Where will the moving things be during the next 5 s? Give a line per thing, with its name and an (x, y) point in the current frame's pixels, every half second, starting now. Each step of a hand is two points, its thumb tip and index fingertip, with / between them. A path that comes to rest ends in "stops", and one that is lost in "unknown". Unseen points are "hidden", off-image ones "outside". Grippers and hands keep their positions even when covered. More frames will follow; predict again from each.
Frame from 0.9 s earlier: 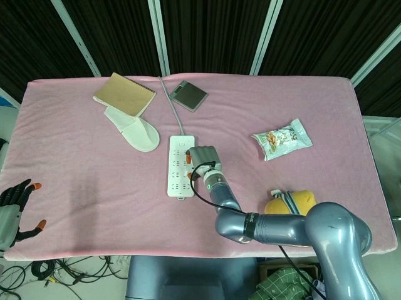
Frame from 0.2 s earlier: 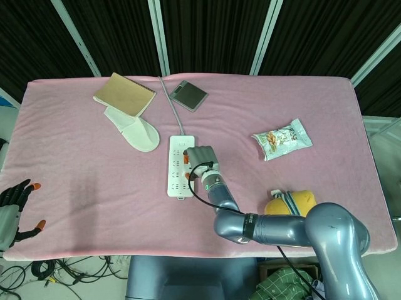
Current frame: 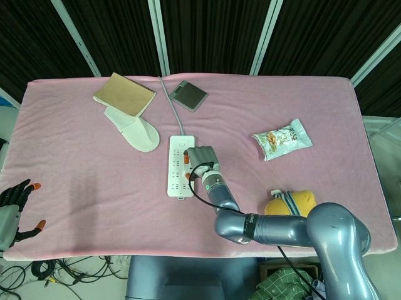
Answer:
right robot hand: (187, 174)/(187, 163) (187, 174)/(187, 164) (187, 174)/(186, 164) (185, 175)/(182, 164) (184, 175)/(182, 164) (185, 177)/(182, 166) stops

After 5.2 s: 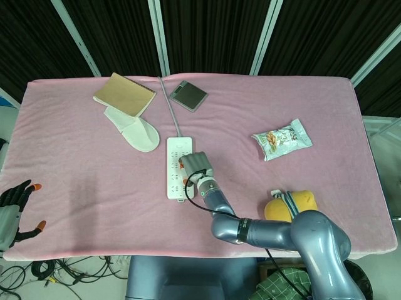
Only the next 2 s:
right robot hand: (184, 179)/(182, 168) (184, 179)/(182, 168) (190, 175)/(187, 162) (207, 169)/(201, 150) (256, 159)/(251, 133)

